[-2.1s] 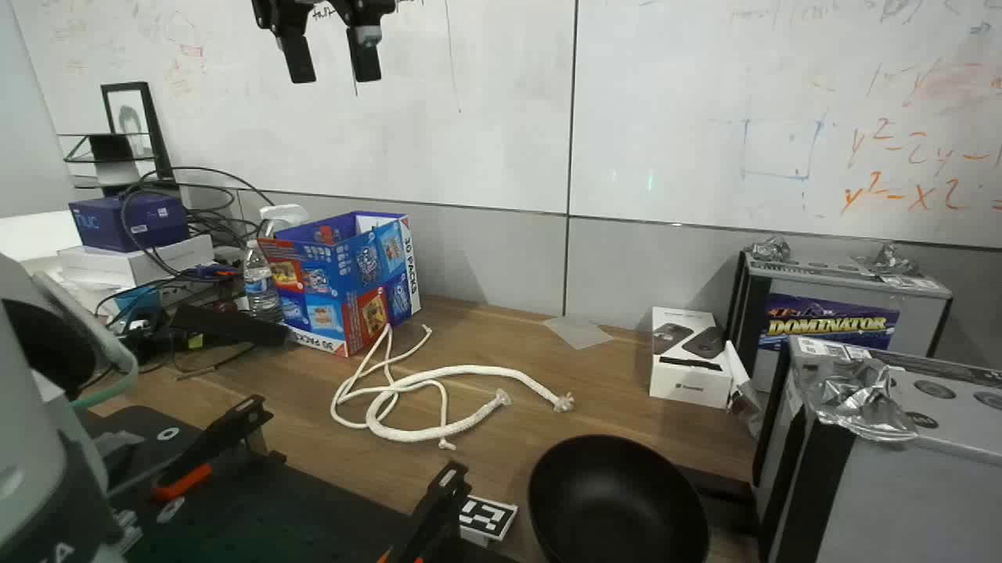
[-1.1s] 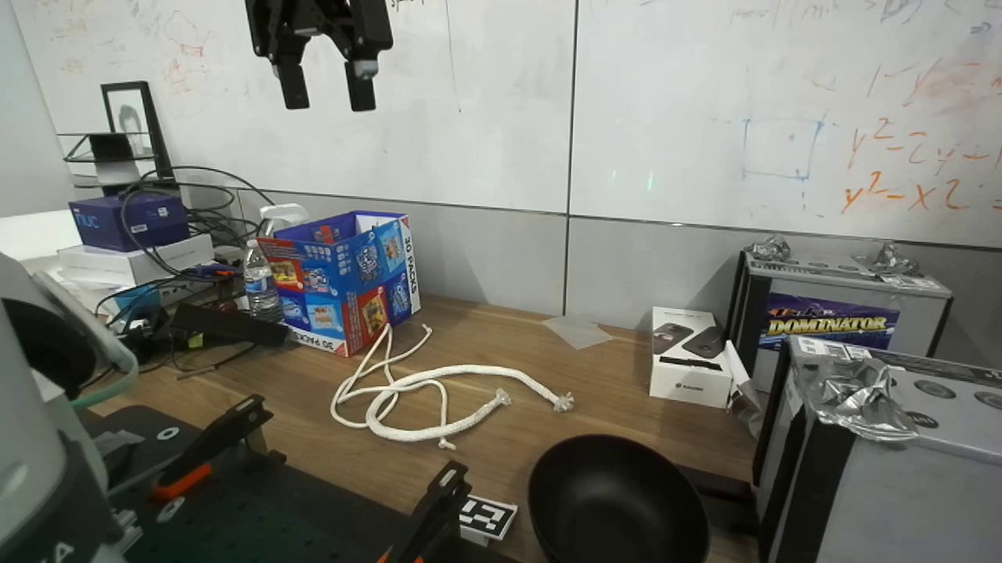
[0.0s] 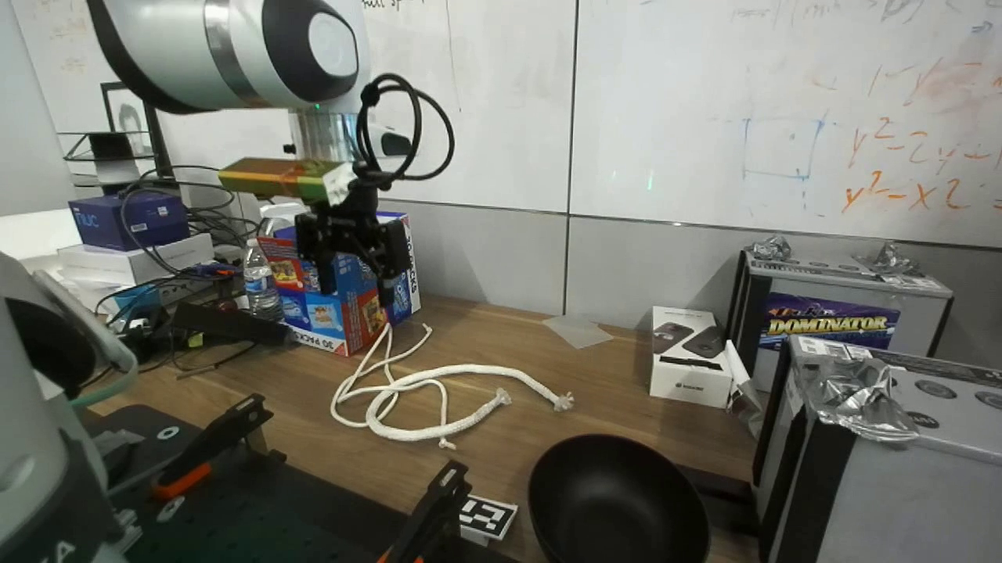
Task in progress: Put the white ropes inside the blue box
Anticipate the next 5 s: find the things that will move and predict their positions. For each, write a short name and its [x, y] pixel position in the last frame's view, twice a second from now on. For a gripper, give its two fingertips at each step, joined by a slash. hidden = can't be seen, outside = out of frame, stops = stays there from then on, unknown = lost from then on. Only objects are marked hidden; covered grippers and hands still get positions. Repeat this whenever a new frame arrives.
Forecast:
thick white rope: [457, 400] [457, 400] [457, 400] [457, 400] [457, 400] [457, 400] [457, 400] [457, 400] [457, 399] [452, 369] [439, 285]
thin white rope: [388, 386] [388, 386] [388, 386] [388, 386] [388, 386] [388, 386] [388, 386] [388, 386] [388, 386] [389, 369] [394, 328]
gripper: [386, 302]/[332, 293] [380, 378]/[327, 367] [386, 403]/[337, 390] [393, 391]/[350, 378] [407, 388]/[366, 374] [412, 397]/[370, 385] [413, 397]/[370, 385] [407, 395]/[383, 388] [398, 391]/[395, 391] [402, 350]/[399, 349] [419, 233]/[417, 233]

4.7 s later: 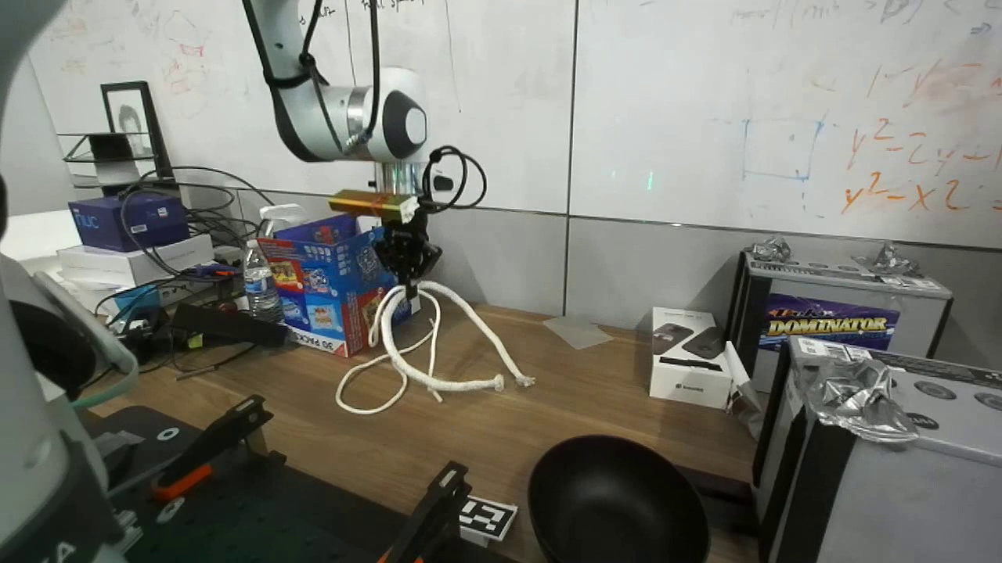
thick white rope: [446, 341] [433, 235] [405, 178] [373, 130] [323, 149] [298, 168] [296, 186] [301, 202] [322, 212] hidden hidden
thin white rope: [390, 353] [397, 306] [390, 283] [381, 262] [364, 261] [358, 269] [359, 275] [361, 280] [368, 287] [383, 308] [387, 313]
gripper: [411, 296]/[408, 295] [424, 181]/[422, 181] [406, 89]/[403, 90] [351, 78]/[349, 77] [301, 93]/[299, 93] [282, 114]/[280, 113] [273, 144]/[272, 143] [292, 161]/[291, 160] [319, 176]/[317, 175] [338, 185]/[319, 174] [386, 168]/[358, 160]

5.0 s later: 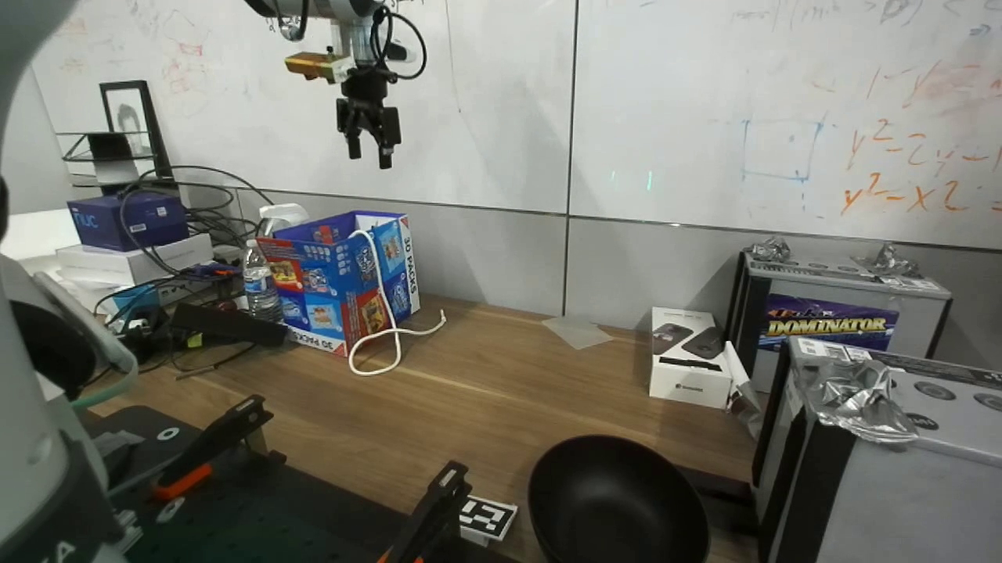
gripper: [386, 168]/[358, 160] [408, 175]/[388, 172] [387, 235]/[389, 229] [360, 286]/[383, 268] [363, 306]/[385, 281] [376, 328]/[395, 301] [384, 348]/[402, 321] [391, 348]/[408, 321] [385, 343]/[402, 316] [376, 350]/[393, 323] [374, 351]/[391, 324]

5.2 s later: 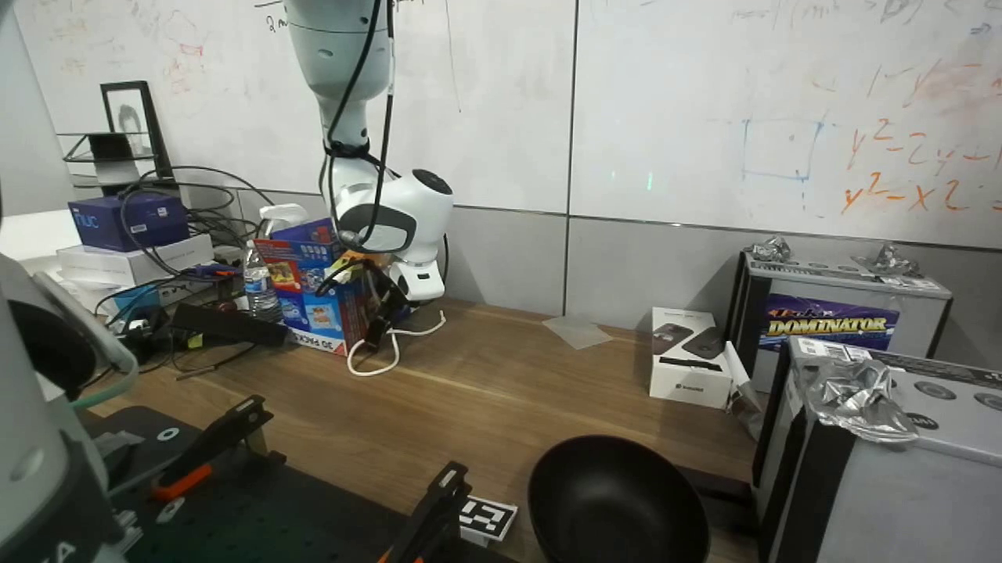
thin white rope: [387, 313] [382, 316] [386, 311] [397, 299] [400, 266] [389, 200] [333, 176] [292, 195] [294, 213] hidden hidden
gripper: [374, 350]/[390, 323] [374, 349]/[385, 332] [380, 345]/[381, 344] [395, 335]/[396, 333] [421, 266]/[421, 265] [408, 179]/[408, 179] [328, 145]/[328, 145] [284, 172]/[284, 171] [304, 204]/[304, 203] [324, 214]/[324, 214] [347, 219]/[341, 209]

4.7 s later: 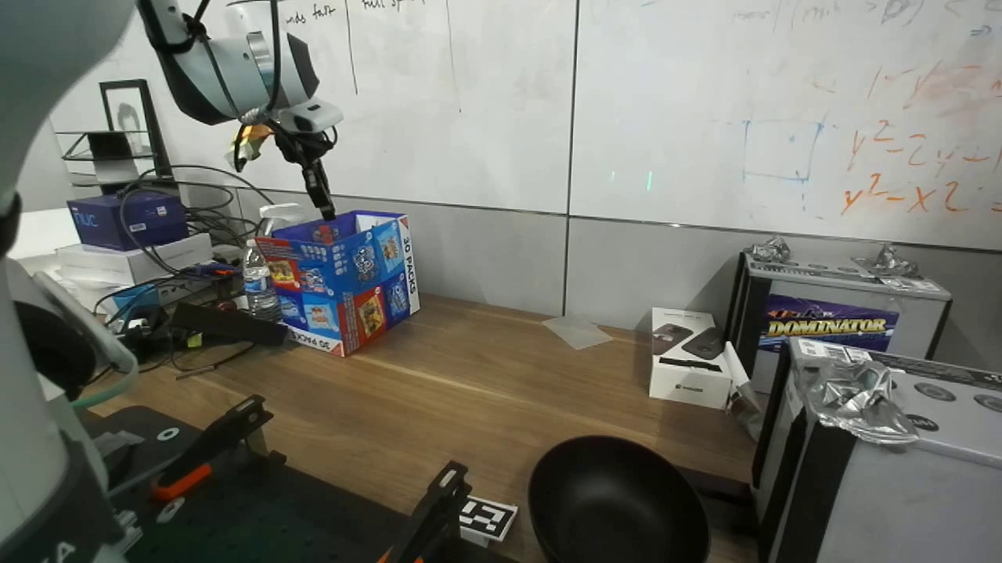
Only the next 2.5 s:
gripper: [331, 219]/[330, 214] [354, 214]/[339, 201] [344, 186]/[309, 178] [364, 158]/[310, 156] [438, 66]/[364, 73] outside

